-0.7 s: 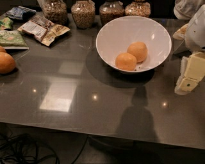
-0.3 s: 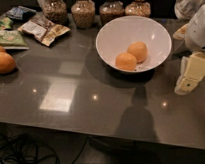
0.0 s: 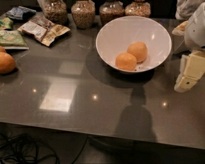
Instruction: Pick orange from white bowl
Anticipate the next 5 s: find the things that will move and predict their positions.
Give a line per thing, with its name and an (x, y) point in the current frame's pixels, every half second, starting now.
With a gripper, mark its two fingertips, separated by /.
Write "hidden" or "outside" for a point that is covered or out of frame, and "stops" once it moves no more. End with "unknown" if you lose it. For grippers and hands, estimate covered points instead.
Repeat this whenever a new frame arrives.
robot gripper: (173, 33)/(177, 90) (156, 20)/(167, 76) (145, 14)/(162, 69) (139, 12)/(160, 64) (132, 9)/(157, 60) (124, 17)/(151, 54) (126, 26)/(146, 50) (128, 33)/(145, 50) (130, 37)/(149, 55) (131, 42)/(147, 60) (129, 44)/(144, 62)

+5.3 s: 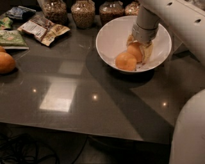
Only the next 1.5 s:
orange: (137, 52) (137, 53) (138, 48) (139, 44)
robot gripper: (128, 45)/(143, 62) (128, 46)/(143, 63) (128, 42)/(145, 58) (129, 38)/(146, 54)

